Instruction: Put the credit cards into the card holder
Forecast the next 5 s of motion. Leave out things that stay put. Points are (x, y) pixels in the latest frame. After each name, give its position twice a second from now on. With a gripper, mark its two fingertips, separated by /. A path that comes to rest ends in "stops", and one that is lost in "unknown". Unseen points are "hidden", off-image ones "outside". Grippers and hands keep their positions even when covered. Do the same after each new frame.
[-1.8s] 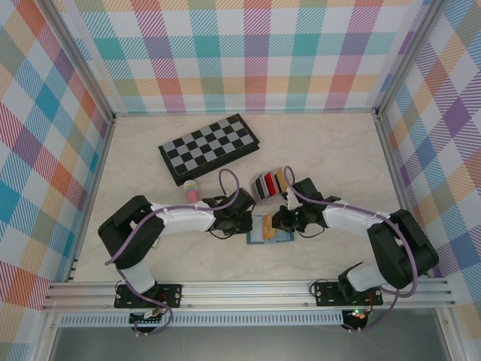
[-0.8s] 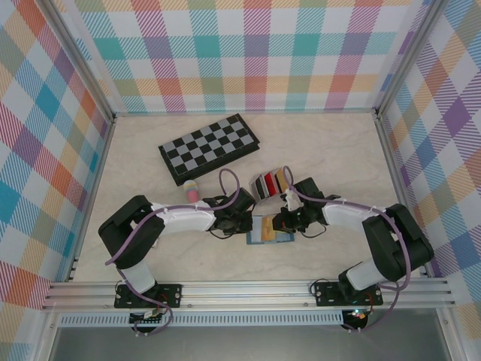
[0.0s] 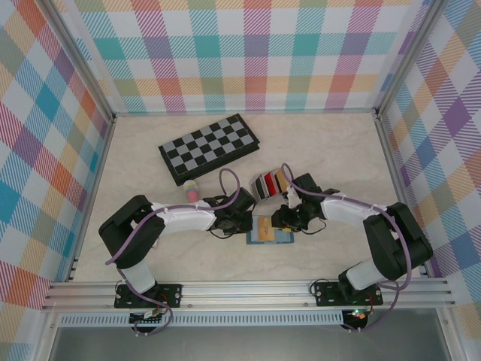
robot's left gripper: (246, 227)/(247, 227) (246, 227)/(247, 227) (245, 227)/(247, 226) (234, 225)/(243, 223) (226, 204)/(236, 200) (227, 200)/(237, 194) stops
robot's right gripper: (272, 226)/(279, 228) (268, 228)/(270, 229) (265, 228)/(268, 229) (281, 198)/(291, 199) (269, 187)/(278, 186) (260, 191)/(269, 190) (258, 188)/(267, 186) (264, 186)/(273, 183) (268, 183)/(272, 182) (262, 186)/(272, 183) (267, 184)/(274, 181)

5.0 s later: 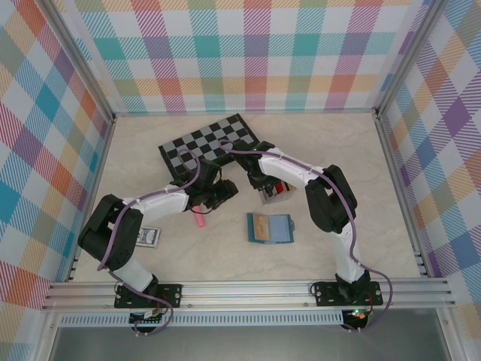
robot's right gripper: (267, 184)/(274, 181) (270, 182)/(275, 180) (273, 183)/(278, 181) (265, 183)/(275, 180) (269, 183)/(280, 180) (264, 186)/(275, 184) (260, 185)/(272, 184) (260, 185)/(268, 185) (260, 184)/(265, 185) stops

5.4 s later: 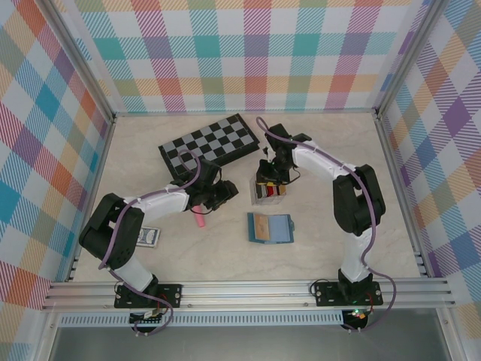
clear box of cards: (268, 188) (268, 188) (268, 188) (268, 188) (268, 188) (268, 188) (268, 188) (267, 188) (263, 188) (259, 189) (254, 189)
black credit card: (259, 187) (259, 187) (259, 187) (259, 187) (259, 187) (259, 187) (259, 187) (257, 187) (254, 187) (251, 187) (248, 187)
robot's left gripper: (225, 200)/(235, 193) (225, 199)/(234, 192) (216, 195)/(226, 187) (214, 194)/(224, 185) (217, 197)/(228, 189) (219, 196)/(230, 188) stops
robot's right gripper: (259, 183)/(265, 184) (251, 180)/(262, 181) (247, 178)/(262, 179) (251, 178)/(269, 179) (254, 182)/(270, 183) (252, 184)/(266, 185) (251, 185)/(261, 185) (247, 186)/(259, 187) (246, 185)/(255, 186) (247, 185)/(252, 185) (248, 183)/(250, 183)

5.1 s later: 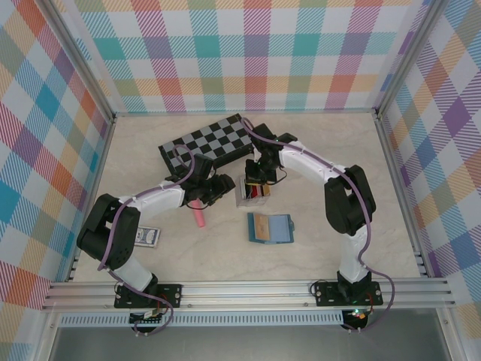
black credit card: (248, 187) (256, 182) (267, 186) (269, 187) (268, 188) (269, 198) (271, 211) (269, 224) (263, 227) stops
robot's left gripper: (221, 195)/(232, 187) (220, 195)/(231, 187) (239, 187)/(249, 178) (261, 187)/(265, 182) (263, 183)/(263, 183) (265, 192)/(265, 192) (266, 206)/(266, 206) (266, 220)/(266, 220) (259, 222)/(259, 222) (261, 221)/(261, 221) (256, 221)/(256, 221)
robot's right gripper: (249, 183)/(250, 183) (256, 180)/(256, 180) (277, 187)/(277, 187) (274, 185)/(274, 185) (275, 187)/(275, 188) (279, 199)/(286, 205) (288, 209)/(302, 216) (286, 220)/(303, 227) (283, 223)/(297, 227) (287, 225)/(293, 227) (289, 226)/(290, 226)

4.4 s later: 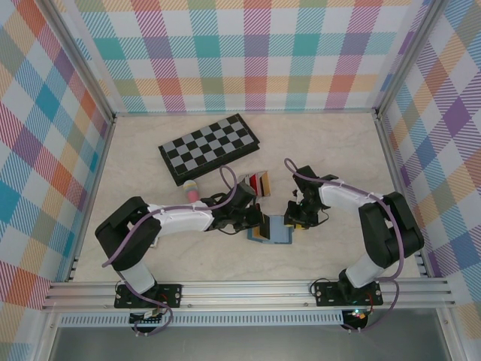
robot's right gripper: (287, 225)/(293, 227) (289, 226)/(291, 226) (289, 226)/(290, 226) (289, 226)/(290, 227) (287, 217)/(297, 220) (271, 219)/(281, 221) (278, 222)/(279, 222) (283, 225)/(284, 225) (287, 223)/(290, 224) (287, 222)/(296, 223) (289, 226)/(299, 228)

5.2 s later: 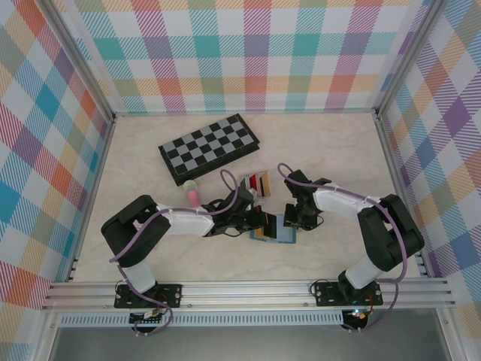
robot's left gripper: (266, 221)/(266, 221) (264, 219)/(264, 219) (267, 220)/(267, 220) (271, 220)/(271, 220) (266, 208)/(266, 208) (262, 216)/(262, 216) (265, 218)/(265, 218) (266, 220)/(266, 220) (268, 221)/(268, 221) (271, 222)/(271, 222) (272, 223)/(273, 223)

